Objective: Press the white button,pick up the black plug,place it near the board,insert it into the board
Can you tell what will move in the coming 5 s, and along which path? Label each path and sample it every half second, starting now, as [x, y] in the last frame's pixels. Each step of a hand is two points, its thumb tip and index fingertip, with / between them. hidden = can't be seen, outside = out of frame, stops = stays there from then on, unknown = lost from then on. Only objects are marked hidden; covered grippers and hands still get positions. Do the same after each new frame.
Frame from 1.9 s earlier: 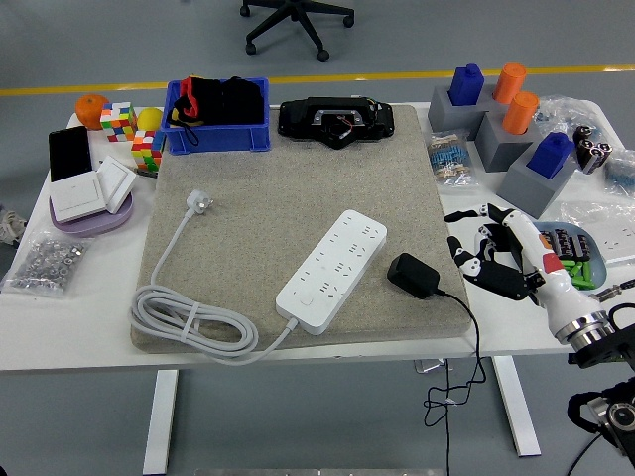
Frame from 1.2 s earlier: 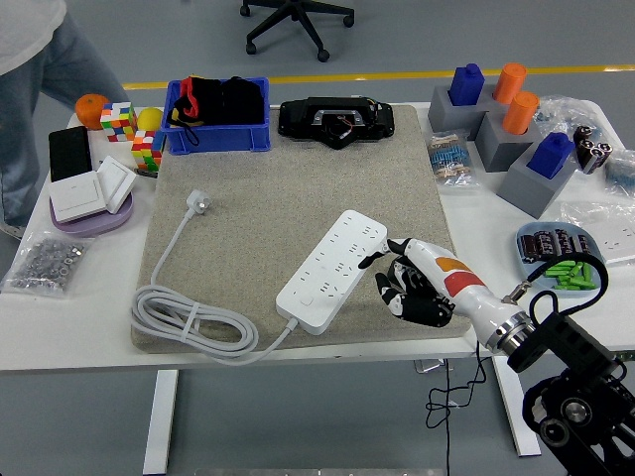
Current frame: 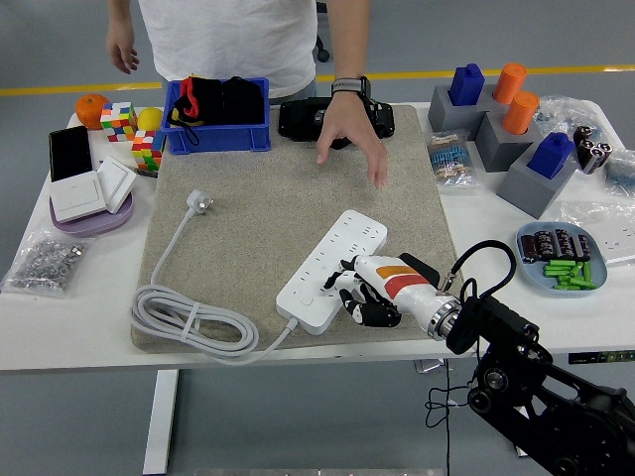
five-fingered robot hand: [343, 291]/[325, 288] [320, 296]/[303, 294] [323, 300]/[308, 299] [325, 303]/[308, 302] [324, 296]/[306, 295] [329, 261]/[308, 258] [354, 271]/[352, 229] [379, 286]/[391, 228] [394, 293]/[408, 240] [402, 294]/[411, 245] [406, 291]/[409, 252]
human hand on the left: [133, 67]/[128, 73] [195, 34]/[192, 42] [200, 30]/[197, 41] [196, 40]/[192, 47] [196, 45]/[191, 51] [195, 48]/[190, 55] [195, 49]/[190, 56] [185, 47]/[180, 52] [204, 104]/[201, 121] [259, 220]/[260, 242] [285, 271]/[290, 292]
human hand on the right: [320, 162]/[372, 180] [334, 218]/[391, 239] [334, 218]/[390, 239] [334, 218]/[389, 240] [334, 218]/[390, 239] [334, 218]/[390, 239] [334, 218]/[390, 240] [334, 218]/[389, 240] [386, 128]/[414, 138] [369, 89]/[387, 88] [335, 103]/[357, 101]

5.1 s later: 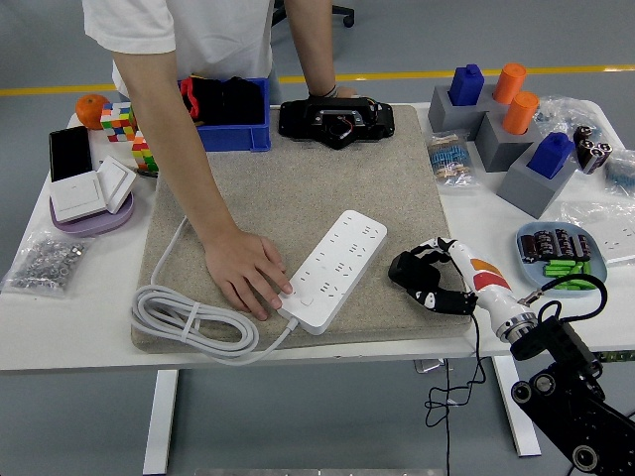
black plug adapter: [414, 274] [414, 268] [392, 242] [357, 239] [367, 241] [372, 246] [374, 244] [377, 247] [372, 246] [372, 240] [378, 245]
five-fingered robot hand: [407, 290]/[409, 254] [408, 285]/[408, 250] [386, 260]/[387, 223] [352, 258]/[350, 220] [362, 258]/[360, 224] [367, 264]/[366, 229] [368, 262]/[368, 226] [371, 265]/[371, 229] [365, 263]/[365, 228] [365, 258]/[364, 223] [372, 263]/[371, 226]

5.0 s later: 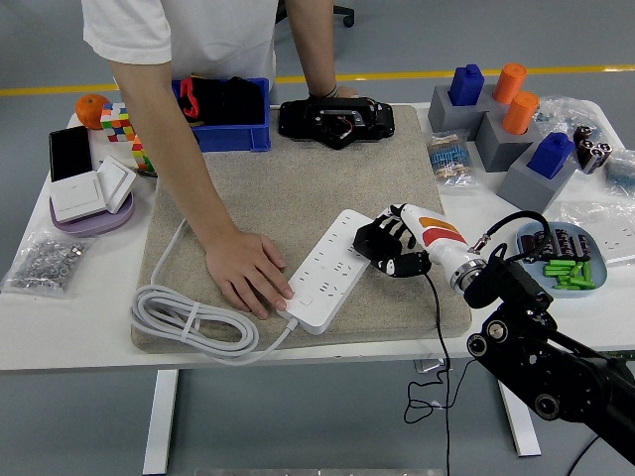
human hand on the left: [284, 266]/[292, 297] [284, 266]/[292, 297] [285, 265]/[293, 295] [285, 265]/[293, 295] [289, 264]/[293, 296] [298, 263]/[293, 297] [299, 268]/[290, 300] [298, 277]/[283, 313] [314, 299]/[295, 339] [317, 304]/[298, 346] [317, 306]/[299, 348]

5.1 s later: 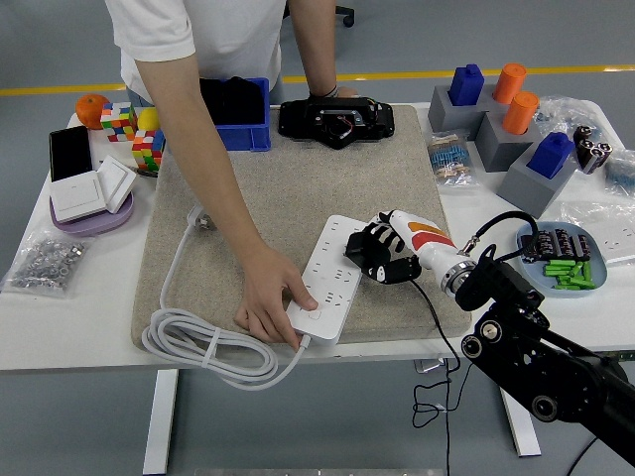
five-fingered robot hand: [362, 270]/[361, 233] [364, 271]/[361, 234] [365, 271]/[360, 235] [365, 272]/[358, 234] [360, 273]/[355, 232] [354, 274]/[350, 228] [349, 273]/[346, 221] [359, 265]/[354, 206] [360, 283]/[355, 229] [362, 297]/[359, 246] [351, 297]/[353, 245]
human hand on the left: [316, 306]/[299, 348] [316, 306]/[299, 348] [316, 306]/[299, 348] [316, 306]/[299, 348] [317, 307]/[299, 348] [318, 307]/[299, 348] [304, 287]/[294, 331] [305, 272]/[296, 321] stops

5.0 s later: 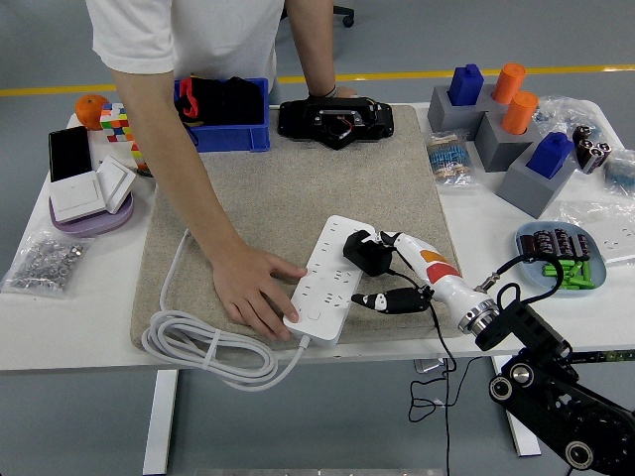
five-fingered robot hand: [351, 297]/[353, 245] [339, 293]/[338, 238] [331, 291]/[330, 242] [323, 291]/[319, 242] [325, 296]/[321, 248] [325, 256]/[323, 204] [403, 235]/[412, 188] [506, 224]/[529, 181] [571, 217]/[604, 180] [597, 218]/[630, 186] [609, 216]/[633, 185]
human hand on the left: [306, 273]/[297, 320] [304, 269]/[295, 319] [305, 262]/[294, 319] [310, 262]/[296, 318] [311, 262]/[297, 318] [314, 261]/[295, 313] [250, 135]/[247, 170] outside outside outside outside
human hand on the right: [335, 103]/[357, 101] [334, 103]/[356, 101] [333, 103]/[355, 101] [335, 103]/[357, 101] [335, 103]/[357, 101] [335, 103]/[357, 101] [333, 100]/[354, 99] [217, 72]/[230, 74] [67, 69]/[81, 67] outside outside

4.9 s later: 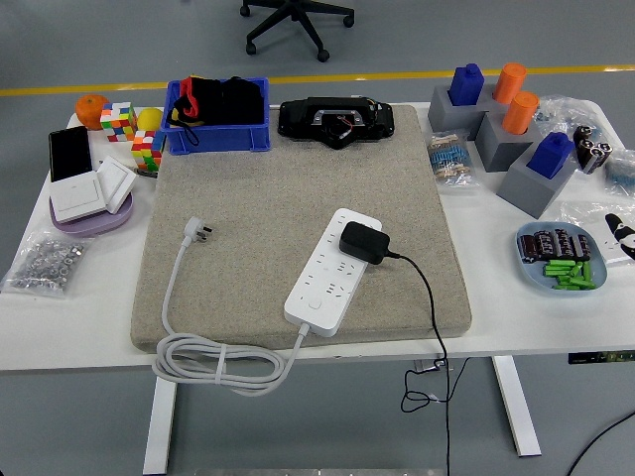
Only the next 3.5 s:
five-fingered robot hand: [606, 216]/[633, 184] [620, 217]/[633, 186] [626, 215]/[633, 186] [620, 212]/[633, 191] [608, 231]/[630, 210] [605, 233]/[626, 213] [600, 223]/[621, 202] [590, 213]/[611, 191]

